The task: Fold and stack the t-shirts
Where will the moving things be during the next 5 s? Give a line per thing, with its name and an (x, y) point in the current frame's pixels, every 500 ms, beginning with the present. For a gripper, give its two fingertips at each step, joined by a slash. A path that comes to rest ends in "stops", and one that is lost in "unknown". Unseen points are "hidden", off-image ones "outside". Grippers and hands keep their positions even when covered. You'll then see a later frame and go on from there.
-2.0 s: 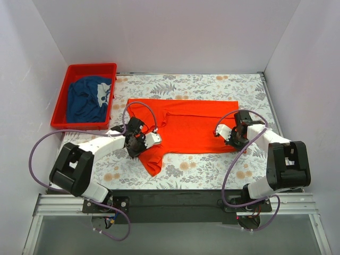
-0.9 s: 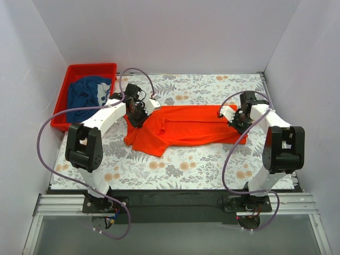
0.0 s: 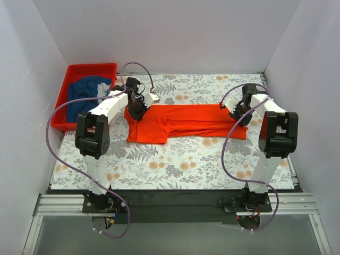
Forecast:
orange t-shirt: (183, 122) (183, 122) (184, 122) (184, 122) (184, 122) (184, 123) (184, 127) (184, 132) stops
robot's left gripper: (140, 120)/(141, 121) (134, 118)/(138, 122) (129, 133)/(136, 137) (130, 135)/(136, 138) (131, 137)/(135, 139) (132, 134)/(133, 135) (127, 140)/(128, 140) (125, 141)/(130, 144) (132, 157)/(138, 161) (133, 156)/(138, 159) (137, 155)/(138, 155)
robot's right gripper: (241, 126)/(241, 126) (242, 125)/(246, 121) (244, 133)/(250, 131) (241, 138)/(246, 137) (241, 138)/(245, 137) (244, 136)/(244, 136) (248, 140)/(248, 140) (247, 144)/(251, 142) (222, 135)/(225, 133) (186, 151)/(191, 146) (190, 145)/(195, 141)

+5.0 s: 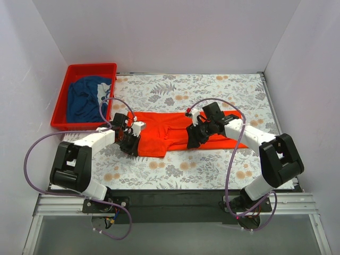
orange t-shirt: (184, 132) (186, 132) (186, 131) (186, 131) (186, 131) (186, 131) (186, 131) (186, 131) (186, 131) (187, 130) (187, 124)
robot's left gripper: (137, 155)/(138, 155) (145, 136)/(146, 136) (153, 124)/(153, 124) (151, 118)/(152, 118) (146, 114)/(150, 113) (152, 125)/(158, 126) (159, 136)/(161, 136) (166, 123)/(170, 124) (153, 127)/(162, 130) (140, 142)/(148, 144) (147, 94)/(155, 96)
robot's right gripper: (187, 147)/(192, 142) (204, 139)/(210, 135) (217, 139)/(224, 134) (221, 139)/(228, 134) (222, 139)/(229, 135) (226, 142)/(231, 138) (226, 143)/(232, 139) (227, 143)/(232, 139) (227, 143)/(230, 141) (229, 138)/(231, 136) (203, 147)/(205, 144)

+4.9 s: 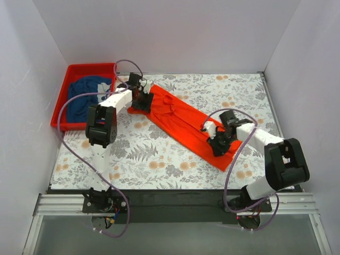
orange t-shirt: (187, 125) (188, 122) (181, 131) (180, 141) (180, 142) (179, 142) (178, 142) (178, 142) (178, 139) (178, 129) (177, 122)
robot's left gripper: (142, 110)/(150, 112) (146, 95)/(155, 97) (148, 101)/(155, 101) (151, 93)/(158, 93) (150, 97)/(156, 96) (156, 91)/(157, 91) (152, 89)/(158, 90) (156, 89)/(159, 90) (160, 118)/(162, 118) (159, 103)/(160, 103) (151, 92)/(162, 93)
robot's right gripper: (214, 156)/(216, 153) (206, 139)/(207, 138) (196, 157)/(196, 155) (186, 167)/(186, 164) (175, 163)/(175, 160) (173, 163)/(173, 161) (171, 156)/(173, 151) (190, 112)/(190, 111) (193, 119)/(193, 119) (192, 104)/(193, 104) (190, 95)/(198, 88)

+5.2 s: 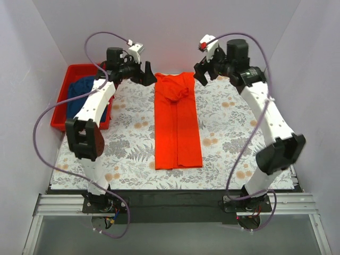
orange t-shirt: (177, 122) (177, 122) (177, 122) (177, 122) (177, 125) (177, 123) (177, 117) (177, 112) stops
robot's left gripper: (146, 75)/(158, 81) (151, 138)/(156, 152) (159, 163)/(160, 174) (163, 163)/(163, 168) (164, 167)/(163, 169) (165, 158)/(165, 159) (166, 121)/(166, 122) (164, 111)/(165, 112) (160, 109)/(163, 116) (160, 129)/(162, 138) (161, 135)/(162, 143)
robot's right gripper: (193, 76)/(205, 62) (200, 157)/(199, 142) (199, 167)/(198, 160) (197, 169)/(195, 162) (194, 167)/(194, 167) (191, 155)/(191, 155) (191, 123)/(191, 123) (189, 113)/(189, 113) (191, 114)/(192, 104) (192, 140)/(191, 132) (194, 143)/(193, 137)

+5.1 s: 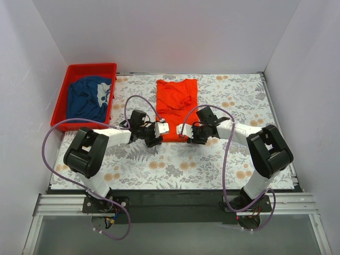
orange t-shirt: (177, 112) (177, 108) (176, 111) (174, 148) (173, 147) (173, 149) (174, 157) stops
robot's left gripper: (161, 135)/(162, 143) (162, 132)/(163, 133) (161, 126)/(162, 128) (157, 141)/(158, 142) (155, 131)/(155, 132) (155, 135)/(156, 136) (156, 141)/(158, 146) (169, 137)/(170, 145) (172, 142)/(173, 145) (174, 145)/(174, 146) (177, 135)/(177, 137)
robot's right gripper: (194, 143)/(193, 137) (194, 133)/(194, 133) (196, 126)/(196, 126) (195, 144)/(195, 144) (190, 130)/(190, 130) (189, 136)/(189, 136) (190, 140)/(191, 135) (180, 132)/(181, 131) (177, 136)/(177, 136) (171, 141)/(172, 141) (171, 145)/(171, 145)

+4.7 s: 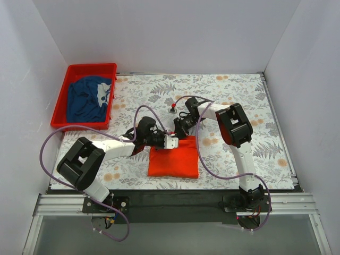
orange t-shirt: (174, 157) (175, 153) (174, 152) (174, 152) (174, 152) (174, 152) (173, 151) (172, 145) (171, 141) stops
robot's left gripper: (174, 141)/(174, 143) (178, 130)/(178, 132) (172, 128)/(173, 136) (160, 124)/(164, 133) (156, 123)/(162, 127) (155, 130)/(160, 133) (155, 131)/(155, 132) (150, 127)/(151, 127) (146, 124)/(149, 126) (155, 128)/(164, 129) (162, 159)/(168, 151)
robot's right gripper: (171, 143)/(171, 143) (171, 145)/(171, 145) (171, 141)/(171, 140) (171, 122)/(174, 114) (190, 129)/(194, 122) (193, 135)/(195, 130) (195, 134)/(195, 134) (195, 127)/(195, 127) (190, 122)/(194, 118) (183, 128)/(190, 122) (177, 153)/(183, 156)

